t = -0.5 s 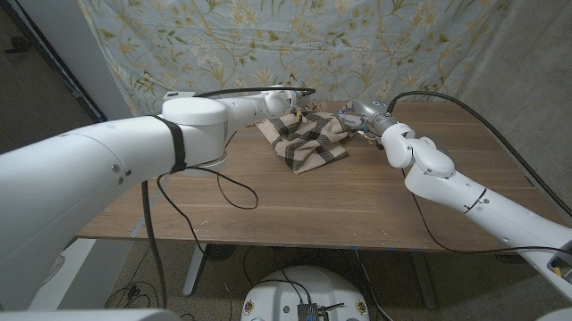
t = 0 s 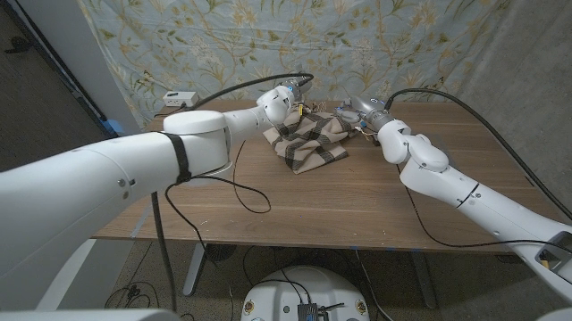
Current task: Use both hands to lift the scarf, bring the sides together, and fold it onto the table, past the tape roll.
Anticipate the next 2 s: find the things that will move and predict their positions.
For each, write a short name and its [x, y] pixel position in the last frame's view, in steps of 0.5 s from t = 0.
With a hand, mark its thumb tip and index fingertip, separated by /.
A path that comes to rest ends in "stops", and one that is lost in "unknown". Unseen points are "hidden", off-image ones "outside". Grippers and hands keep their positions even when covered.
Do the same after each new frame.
left robot hand: [302, 98]/[302, 86] [282, 78]/[273, 62] [236, 90]/[228, 77] [239, 79]/[233, 69] [242, 68]/[238, 61]
right robot hand: [340, 115]/[336, 109] [339, 110]/[335, 104] [344, 107]/[336, 97] [346, 108]/[342, 94] [347, 109]/[347, 90]

